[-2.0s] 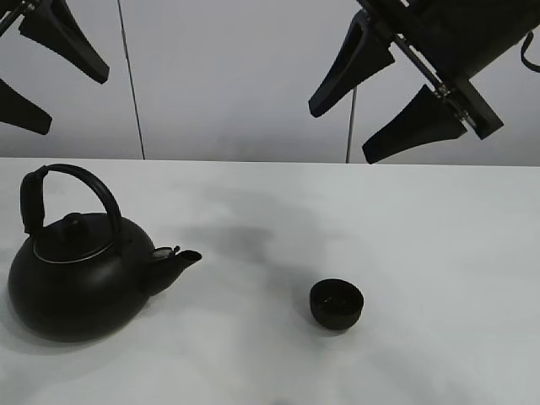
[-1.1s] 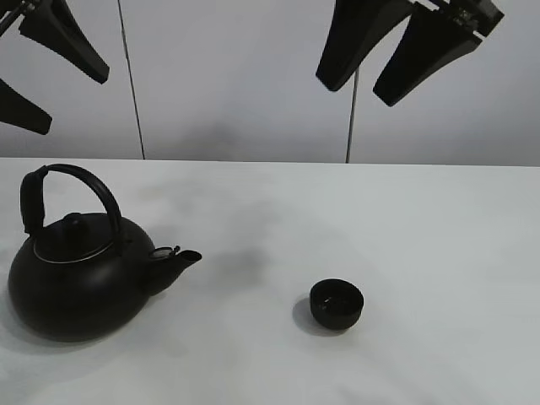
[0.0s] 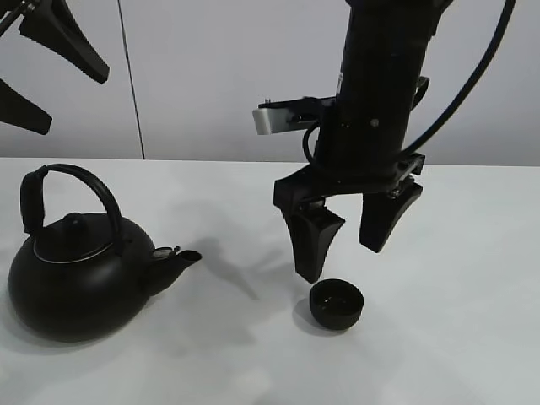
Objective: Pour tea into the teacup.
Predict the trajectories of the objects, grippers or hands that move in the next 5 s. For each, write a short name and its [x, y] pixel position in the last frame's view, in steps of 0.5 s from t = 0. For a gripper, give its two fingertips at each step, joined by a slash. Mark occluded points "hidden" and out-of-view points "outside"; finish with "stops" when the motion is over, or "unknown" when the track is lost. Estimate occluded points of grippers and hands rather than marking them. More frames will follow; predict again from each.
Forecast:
small black teacup: [337, 304] [337, 304] [337, 304] [327, 286] [303, 269] [250, 266] [245, 285] [240, 294] stops
right gripper: [308, 278]/[370, 248] [309, 309]/[370, 275] [310, 332]/[371, 297] [303, 309]/[357, 285] [280, 288]/[330, 274] [225, 285]/[280, 273] [222, 305]/[275, 291] [219, 314]/[270, 299] [214, 314]/[270, 297] [223, 292]/[283, 276] [256, 245]/[314, 232]

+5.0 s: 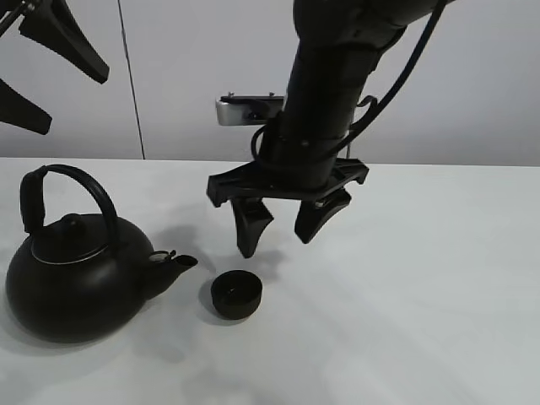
left gripper: [105, 76]/[48, 127] [105, 76]/[48, 127] [105, 76]/[48, 127] [105, 76]/[48, 127] [105, 76]/[48, 127] [105, 76]/[48, 126] [102, 69]/[45, 117] [99, 62]/[43, 107] [98, 58]/[41, 102] outside outside
right gripper: [246, 254]/[304, 240] [330, 182]/[386, 175] outside outside outside outside outside outside outside outside outside

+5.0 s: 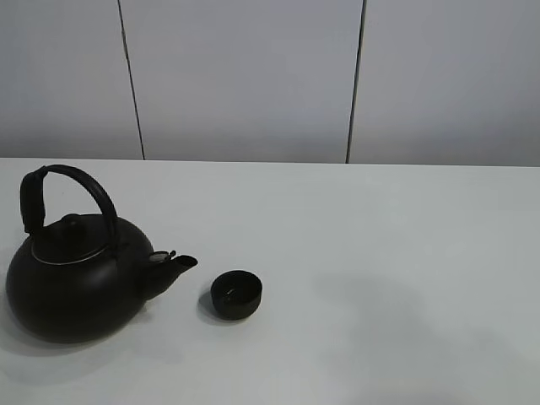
black teapot with arched handle: [84, 268] [84, 268] [84, 268] [84, 268] [84, 268] [82, 267] [79, 265] [80, 236] [104, 208] [121, 211] [125, 219]
left gripper: outside outside outside outside outside [23, 179]/[62, 192] [47, 193]/[62, 199] [53, 160]/[66, 166] [77, 128]/[89, 134] [98, 131]/[109, 137] [105, 139]/[116, 145]

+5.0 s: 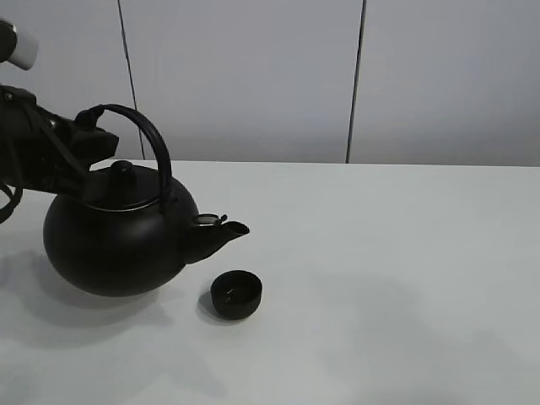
black teapot with arched handle: [125, 220] [120, 217] [116, 220] [126, 220] [129, 232] [124, 237] [126, 222] [119, 226] [121, 225] [140, 213] [138, 188]
left gripper: [105, 140]/[116, 146] [102, 139]/[113, 146] [98, 143]/[109, 150] [109, 142]/[120, 149] [114, 156]/[125, 163] [114, 161]/[125, 168] [117, 149]/[128, 155] [116, 152]/[127, 159] [116, 151]/[127, 158] [125, 146]/[133, 155] [108, 127]/[115, 134]

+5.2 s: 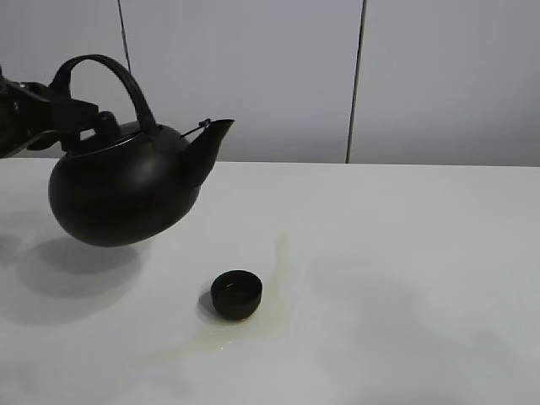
black teapot with arched handle: [128, 171] [86, 235] [73, 238] [67, 233] [72, 247] [71, 250] [73, 258] [66, 258] [68, 260] [73, 267] [73, 268]
left gripper: [89, 112]/[98, 117] [58, 160]/[69, 165] [40, 164]/[52, 169] [35, 158]/[47, 164] [41, 172]/[53, 178] [41, 175]/[53, 181] [46, 181]/[58, 187] [37, 184]/[49, 190] [37, 188]/[49, 194] [45, 193]/[57, 199] [46, 186]/[63, 195]

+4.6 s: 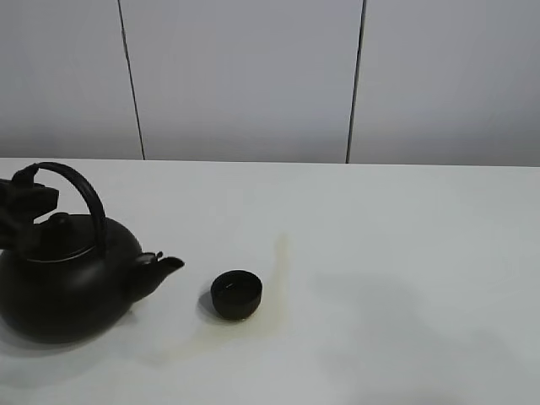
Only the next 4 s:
left gripper: [46, 193]/[57, 199] [46, 184]/[65, 193] [12, 192]/[48, 206] outside outside outside outside outside outside

